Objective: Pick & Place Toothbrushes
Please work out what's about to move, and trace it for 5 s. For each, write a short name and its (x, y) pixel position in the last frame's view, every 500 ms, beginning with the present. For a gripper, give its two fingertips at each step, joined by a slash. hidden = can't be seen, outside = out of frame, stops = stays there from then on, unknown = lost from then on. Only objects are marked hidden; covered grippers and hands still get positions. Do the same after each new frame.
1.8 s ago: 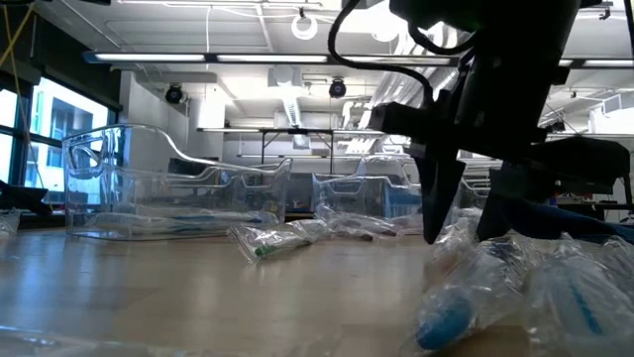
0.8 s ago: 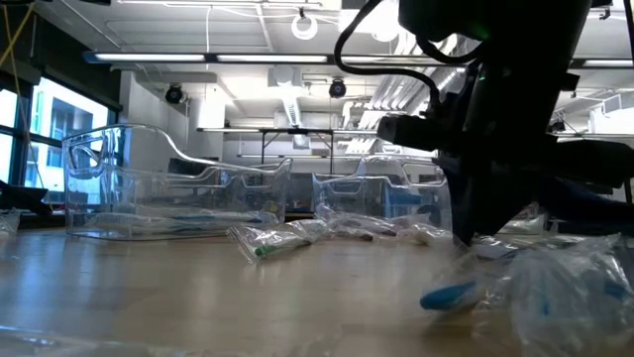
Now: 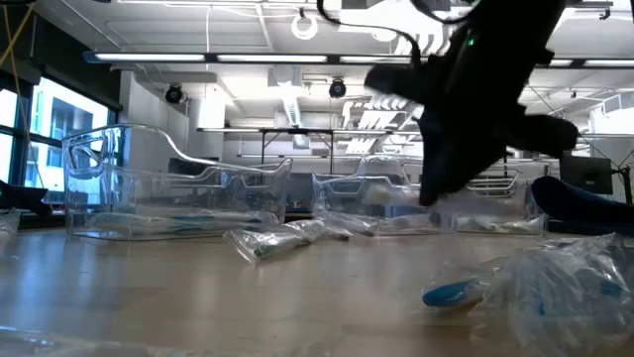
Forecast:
wrapped red and white toothbrush: (442, 201) (377, 97) (326, 28) (298, 12) (268, 3) (261, 4) (258, 7) (258, 9) (258, 11) (260, 14) (261, 16)
robot's right gripper: (426, 200)/(427, 201) (376, 103)/(377, 104) outside/(306, 0) outside outside outside outside outside outside outside outside

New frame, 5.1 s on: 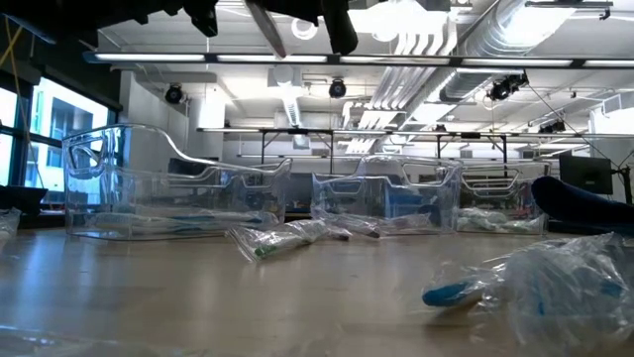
wrapped red and white toothbrush: (262, 17) (261, 16) (258, 13) (239, 17) (205, 76) (184, 134) (181, 168) (183, 186) (184, 197) stops
robot's left gripper: outside outside outside outside (209, 43)/(208, 43) (198, 116)/(198, 116) (190, 160)/(190, 160) (197, 159)/(199, 159) (198, 159)/(200, 158) (195, 160)/(197, 159) (207, 150)/(207, 147)
robot's right gripper: outside outside/(252, 0) outside/(257, 1) outside outside (296, 4)/(296, 5) (284, 53)/(284, 53) (280, 71)/(281, 71) (280, 71)/(281, 71) (276, 64)/(277, 65) (273, 58)/(273, 58)

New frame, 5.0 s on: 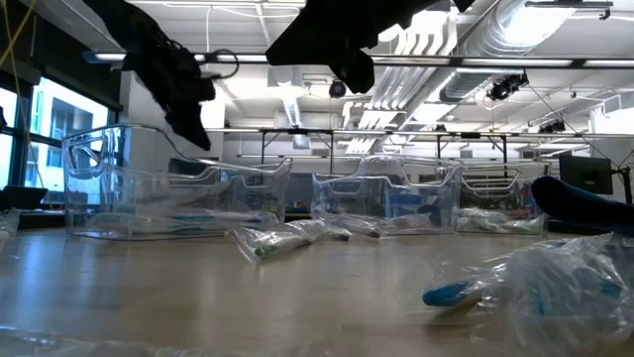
robot's left gripper: (207, 150)/(207, 147) (195, 96)/(194, 96) (170, 71)/(169, 69) (162, 68)/(158, 64) (175, 74)/(169, 70) (173, 66)/(164, 63) (169, 60)/(159, 57) (180, 63)/(166, 59) (183, 83)/(168, 80) (182, 71)/(162, 67) (183, 70)/(163, 66)
robot's right gripper: (273, 58)/(273, 58) (270, 54)/(271, 54) (270, 53)/(271, 54) (271, 55)/(271, 55) (271, 54)/(271, 55) (270, 54)/(271, 54) (270, 54)/(271, 54) (271, 54)/(271, 55) (272, 57)/(272, 57) (269, 30)/(269, 30) outside

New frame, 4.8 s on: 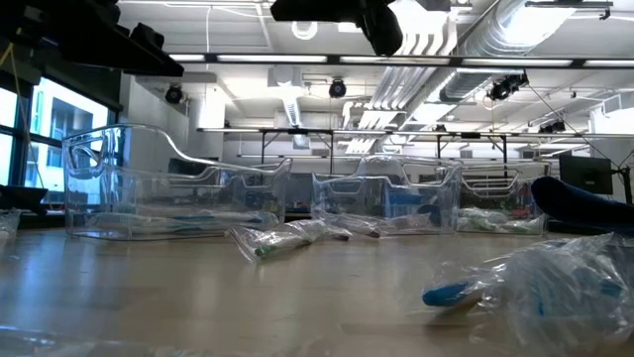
robot's left gripper: (183, 70)/(163, 65) (183, 70)/(163, 66) (183, 71)/(166, 60) (202, 78)/(190, 64) (235, 94)/(228, 81) (233, 145)/(235, 135) (264, 140)/(268, 124) (275, 133)/(278, 120) (275, 135)/(282, 123) (275, 180)/(290, 172) (308, 143)/(322, 136)
robot's right gripper: (279, 15)/(279, 15) outside outside outside (365, 30)/(365, 30) (445, 101)/(445, 101) (475, 71)/(475, 71) (474, 79)/(474, 79) (458, 68)/(458, 68) (452, 67)/(452, 67) (451, 64)/(451, 64)

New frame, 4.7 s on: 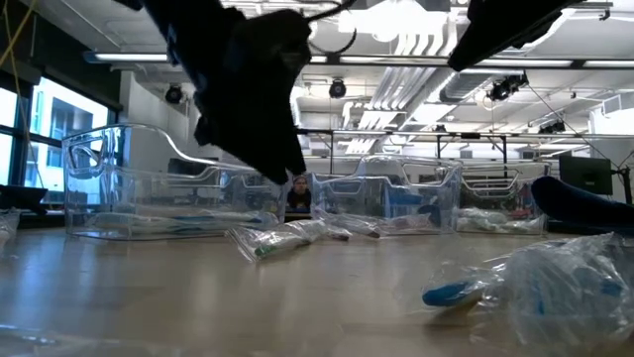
wrapped green and white toothbrush: (282, 239) (282, 239) (282, 239) (282, 239) (282, 239) (282, 239) (281, 239) (277, 238) (276, 237) (281, 239) (332, 240)
robot's left gripper: (287, 181)/(302, 172) (298, 173)/(312, 170) (290, 200)/(303, 201) (291, 201)/(304, 201) (292, 201)/(305, 200) (292, 200)/(306, 200) (283, 220)/(298, 224) (268, 238)/(281, 245) (271, 237)/(282, 244) (274, 241)/(276, 242) (330, 234)/(330, 234)
robot's right gripper: (453, 67)/(453, 67) (454, 61)/(454, 61) (464, 59)/(463, 59) (463, 58)/(463, 58) (468, 59)/(468, 59) (468, 60)/(468, 60) (468, 58)/(468, 59) (466, 55)/(466, 55) (464, 53)/(464, 53) (464, 53)/(464, 53) (510, 50)/(510, 50)

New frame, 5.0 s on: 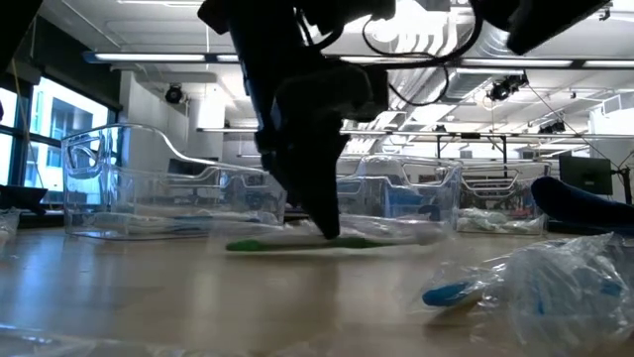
robot's left gripper: (330, 234)/(330, 234) (433, 110)/(433, 110) outside outside outside outside outside outside outside outside outside
robot's right gripper: (510, 50)/(510, 50) outside outside outside outside outside outside outside stops

